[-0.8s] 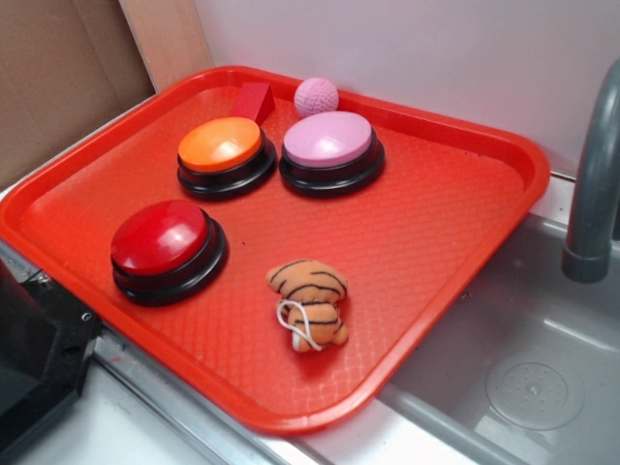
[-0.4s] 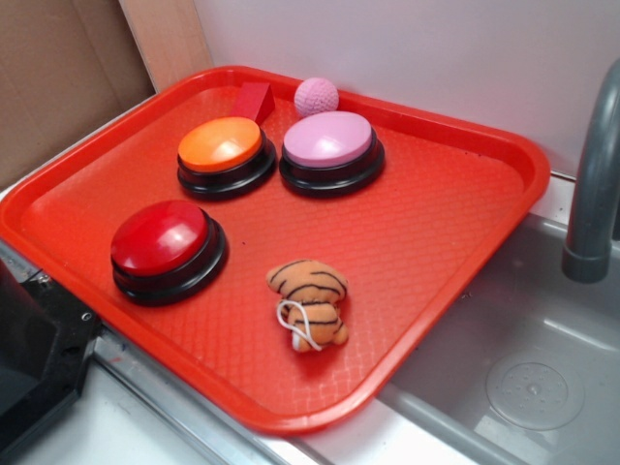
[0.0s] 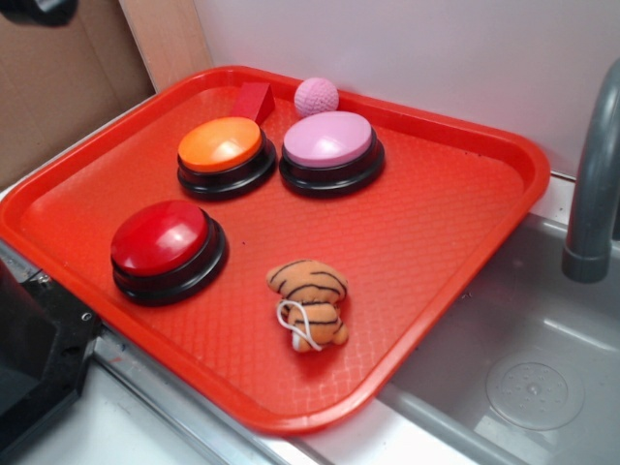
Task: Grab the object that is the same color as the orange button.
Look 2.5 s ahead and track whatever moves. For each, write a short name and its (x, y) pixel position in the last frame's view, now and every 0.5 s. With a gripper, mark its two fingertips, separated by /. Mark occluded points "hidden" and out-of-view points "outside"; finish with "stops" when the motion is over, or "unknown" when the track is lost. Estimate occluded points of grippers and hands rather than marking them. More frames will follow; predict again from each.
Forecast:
orange striped plush tiger: (310, 301) (310, 301) (310, 301) (309, 304) (284, 266) (221, 167)
robot's right gripper: (11, 36)/(71, 41) (94, 145)/(178, 133) (225, 287)/(324, 275) (278, 351)/(371, 348) (295, 346)/(356, 344) (234, 211)/(287, 213)

